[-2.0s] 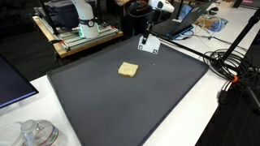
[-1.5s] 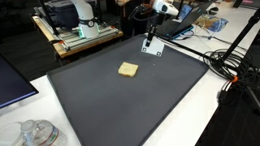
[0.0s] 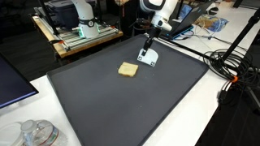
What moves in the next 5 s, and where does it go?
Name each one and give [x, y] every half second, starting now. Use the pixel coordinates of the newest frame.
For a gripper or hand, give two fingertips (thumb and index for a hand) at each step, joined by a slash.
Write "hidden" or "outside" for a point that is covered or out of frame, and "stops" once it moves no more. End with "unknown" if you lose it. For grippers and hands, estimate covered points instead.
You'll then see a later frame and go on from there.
white dough scraper: [148, 57] [148, 56] [146, 53] [142, 53] [136, 53] [130, 53] [122, 54] [115, 55] [113, 54] [112, 52] [117, 49]
gripper: [143, 55]/[143, 55] [143, 54]/[143, 54] [141, 52]/[141, 51] [136, 51]/[136, 51] [129, 51]/[130, 50] [123, 51]/[123, 51] [119, 53]/[119, 52] [113, 53]/[114, 53] [112, 52]/[113, 52] [111, 51]/[112, 50] [113, 49]/[114, 48]

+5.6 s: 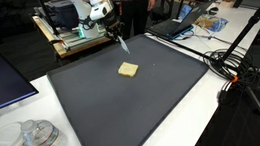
white dough scraper: [123, 45] [128, 39] [130, 42] [129, 54] [128, 63] [129, 64] [129, 65] stops
gripper: [120, 44]/[121, 43] [123, 38]/[124, 38] [125, 40]/[125, 40] [123, 54]/[123, 54] [123, 63]/[123, 62] [123, 65]/[123, 64] stops

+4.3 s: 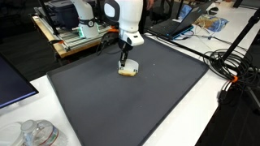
white dough scraper: [129, 67] [129, 67] [129, 67] [127, 67] [126, 67] [122, 67] [118, 66] [120, 63] [125, 57] [130, 52] [135, 49]
gripper: [123, 66]/[123, 66] [123, 67]/[123, 66] [123, 66]/[123, 66] [122, 67]/[123, 67] [119, 68]/[119, 67] [115, 68]/[115, 67] [112, 67]/[113, 66] [109, 64]/[109, 64] [114, 58]/[114, 57] [123, 52]/[123, 52] [130, 47]/[130, 47]

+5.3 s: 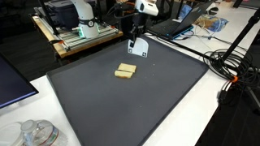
white dough scraper: [138, 47] [141, 50] [145, 52] [146, 54] [144, 55] [142, 55] [136, 55] [127, 55] [118, 54] [110, 53] [105, 53]
gripper: [132, 47]/[132, 47] [139, 46]/[139, 46] [143, 50]/[143, 50] [142, 52]/[143, 53] [143, 52]/[143, 52] [138, 52]/[139, 52] [127, 56]/[128, 55] [117, 56]/[118, 55] [113, 54]/[113, 54] [106, 55]/[107, 54] [103, 54]/[103, 54]

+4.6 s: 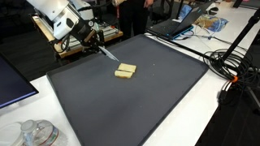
white dough scraper: [108, 53] [105, 53] [112, 50] [119, 49] [129, 42] [138, 35] [135, 42] [127, 50] [125, 58] [124, 64] [124, 66]
human hand: [145, 6]/[147, 8] [146, 6]/[148, 7] [147, 6]/[149, 8] [149, 6]/[150, 8] stops
gripper: [105, 55]/[105, 54] [103, 54]/[103, 54] [109, 51]/[110, 51] [115, 51]/[115, 50] [124, 41]/[125, 41] [131, 35]/[132, 34] [129, 41]/[130, 41] [122, 48]/[123, 48] [121, 55]/[122, 55] [121, 61]/[121, 60] [121, 63]/[121, 62]

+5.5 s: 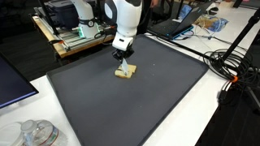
white dough scraper: [125, 67] [126, 68] [126, 69] [126, 69] [125, 70] [124, 70] [124, 69] [123, 68] [122, 67] [117, 64] [114, 62]
gripper: [121, 63]/[122, 63] [122, 63]/[123, 63] [122, 64]/[123, 64] [121, 65]/[122, 65] [119, 65]/[120, 65] [119, 65]/[119, 65] [118, 65]/[119, 65] [118, 64]/[118, 64] [116, 64]/[116, 63] [112, 61]/[112, 61] [107, 59]/[107, 59]

